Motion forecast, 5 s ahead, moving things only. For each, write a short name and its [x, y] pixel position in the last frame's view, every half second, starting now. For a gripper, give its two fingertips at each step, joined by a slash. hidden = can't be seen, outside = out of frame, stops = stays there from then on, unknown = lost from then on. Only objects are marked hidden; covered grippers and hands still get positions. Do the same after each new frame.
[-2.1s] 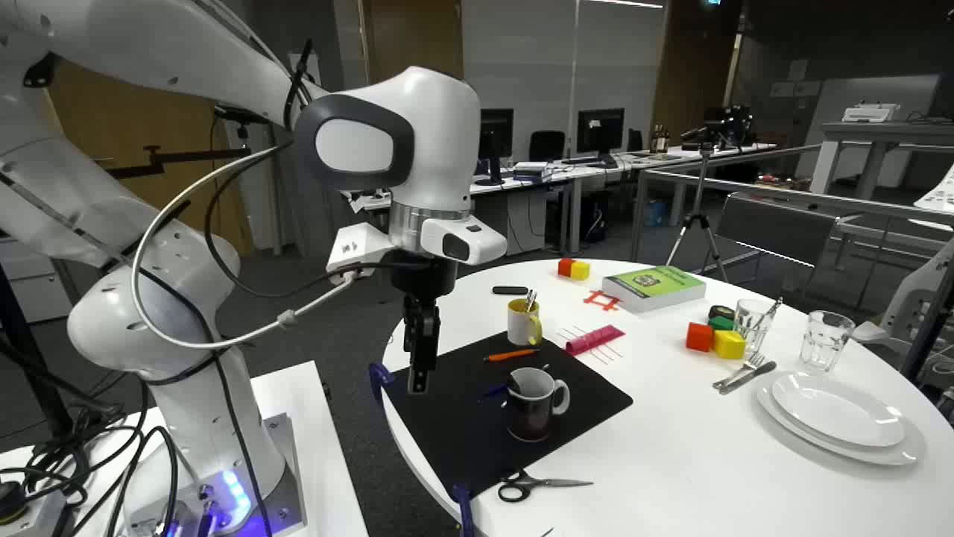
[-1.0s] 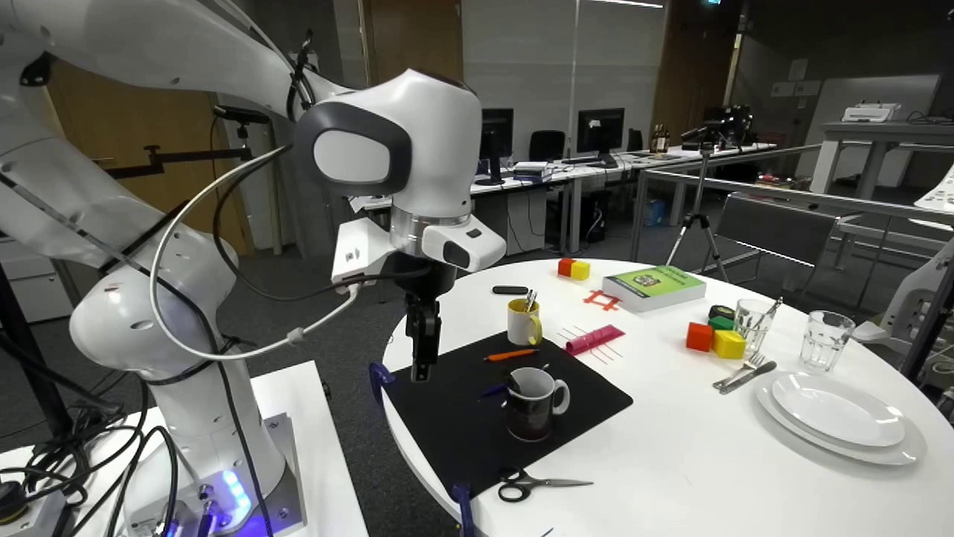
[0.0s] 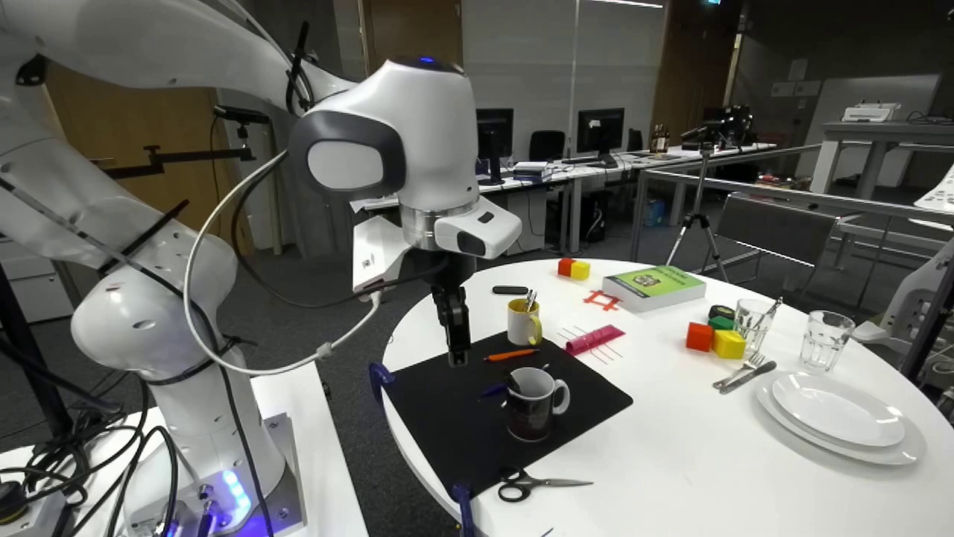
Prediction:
gripper: [461, 364]/[447, 322] [465, 357]/[453, 315] [495, 346]/[480, 304] [527, 369]/[513, 331] [550, 451]/[540, 408] [553, 454]/[543, 411] [527, 448]/[520, 404] [519, 454]/[514, 410] [533, 474]/[527, 430] [546, 488]/[538, 443] [541, 482]/[535, 438]

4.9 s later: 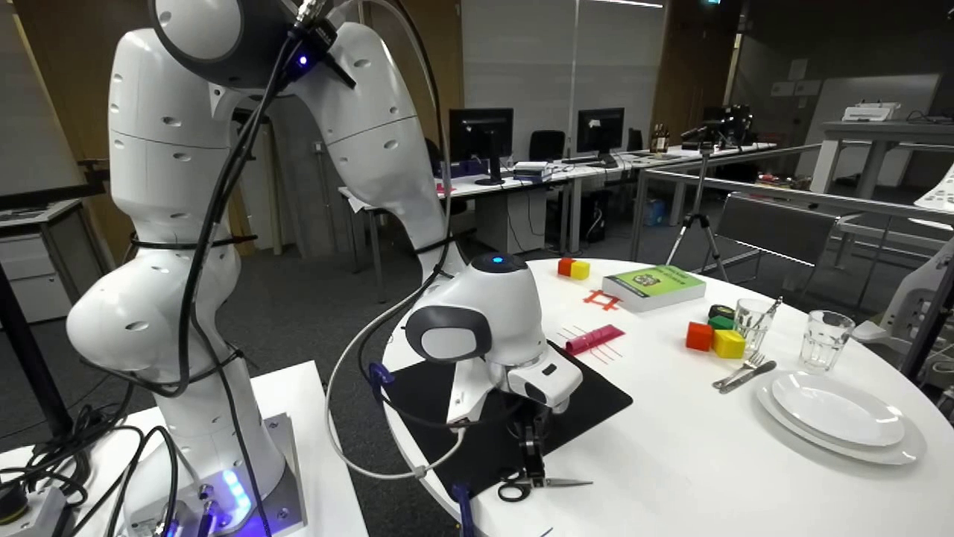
black-handled scissors: [541, 485] [541, 485] [541, 485] [541, 485] [541, 485] [541, 485] [541, 485] [542, 482] [546, 461] [549, 426] [548, 388]
gripper: [542, 484]/[536, 439] [535, 479]/[531, 435] [540, 490]/[536, 446] [544, 496]/[541, 451] [545, 498]/[543, 453] [541, 507]/[541, 461] [546, 499]/[546, 472] [552, 487]/[551, 480] [554, 470]/[554, 464] [562, 432]/[561, 426] [554, 396]/[554, 391]

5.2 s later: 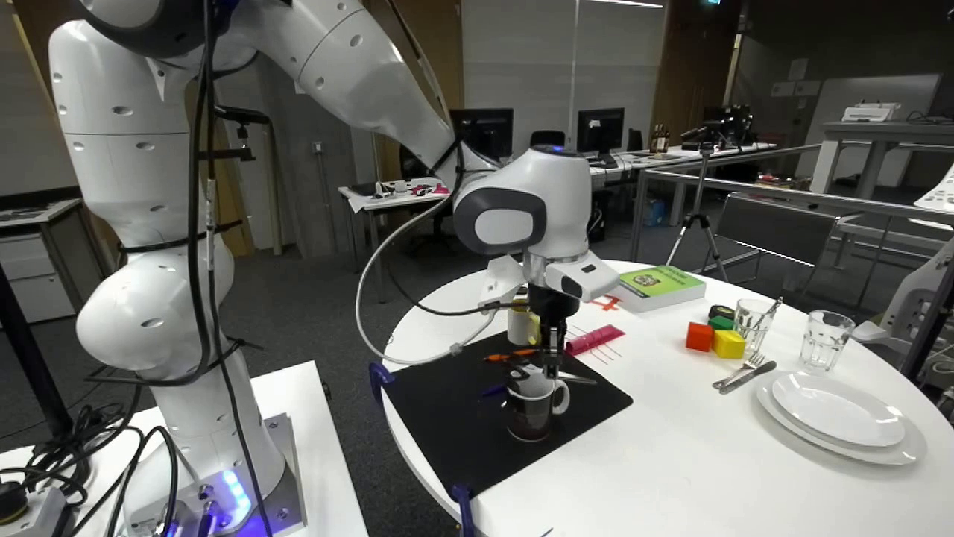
black-handled scissors: [547, 373] [539, 343] [529, 343] [530, 346] [528, 344] [521, 343] [515, 343] [505, 342] [498, 332] [503, 330] [508, 338]
gripper: [553, 379]/[553, 374] [549, 349]/[548, 344] [537, 356]/[537, 351] [539, 357]/[540, 353] [537, 354]/[537, 351] [525, 353]/[526, 349] [525, 353]/[525, 350] [510, 352]/[510, 349] [501, 339]/[501, 336] [507, 339]/[508, 337] [511, 347]/[512, 344]

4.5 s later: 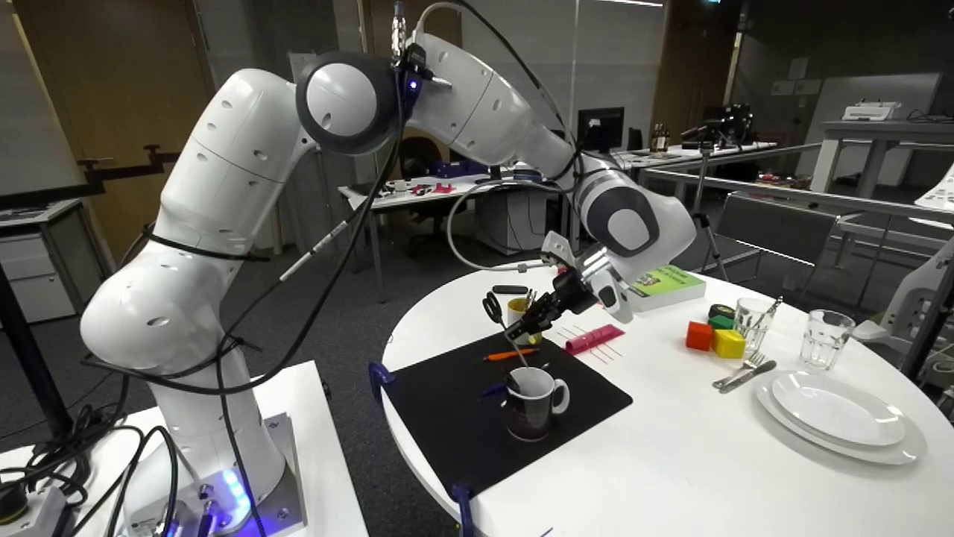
black-handled scissors: [504, 330] [508, 338] [511, 342] [513, 345] [516, 349] [519, 359] [522, 368] [521, 378] [521, 387] stops
gripper: [508, 340]/[509, 337] [511, 347]/[512, 344] [508, 344]/[509, 342] [517, 353]/[517, 350] [519, 362]/[519, 359] [521, 365]/[521, 361] [529, 376]/[528, 372] [527, 378]/[526, 373] [531, 384]/[528, 365] [539, 380]/[534, 355] [550, 358]/[542, 332]

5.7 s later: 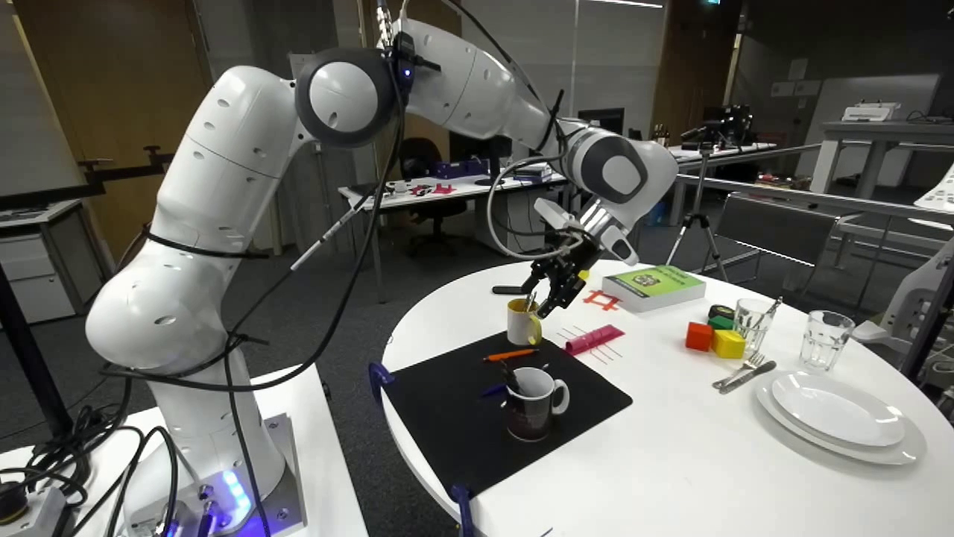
gripper: [538, 318]/[524, 295] [511, 311]/[495, 289] [495, 322]/[477, 300] [491, 333]/[472, 310] [490, 335]/[471, 311] [491, 335]/[473, 311] [503, 334]/[488, 309] [505, 329]/[492, 303] [512, 343]/[496, 318] [512, 355]/[495, 329] [505, 355]/[488, 330]

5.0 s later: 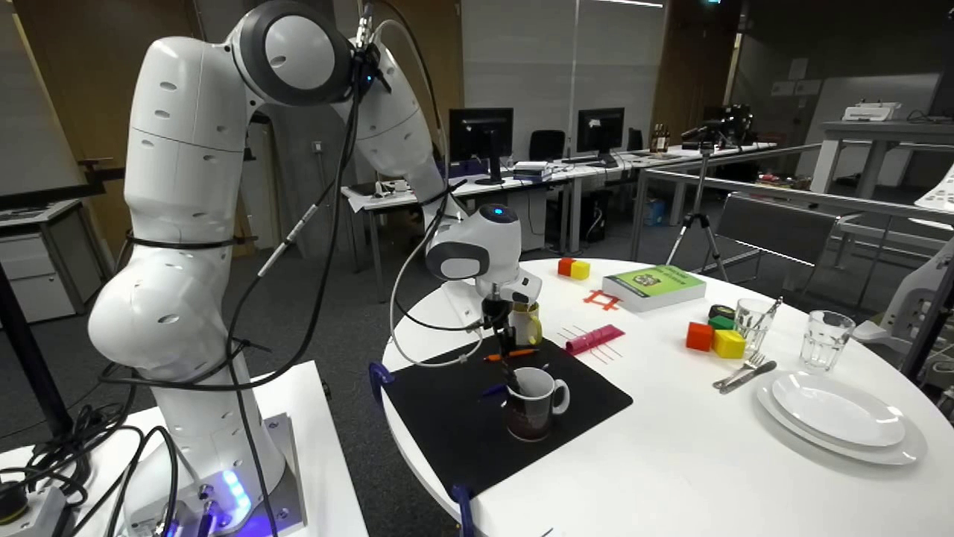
gripper: [505, 355]/[488, 330] [496, 350]/[478, 327] [507, 343]/[486, 324] [518, 332]/[499, 313] [523, 333]/[506, 314] [522, 336]/[505, 318] [520, 341]/[503, 322] [523, 346]/[505, 326] [519, 352]/[502, 332] [517, 355]/[499, 334] [513, 358]/[496, 337]

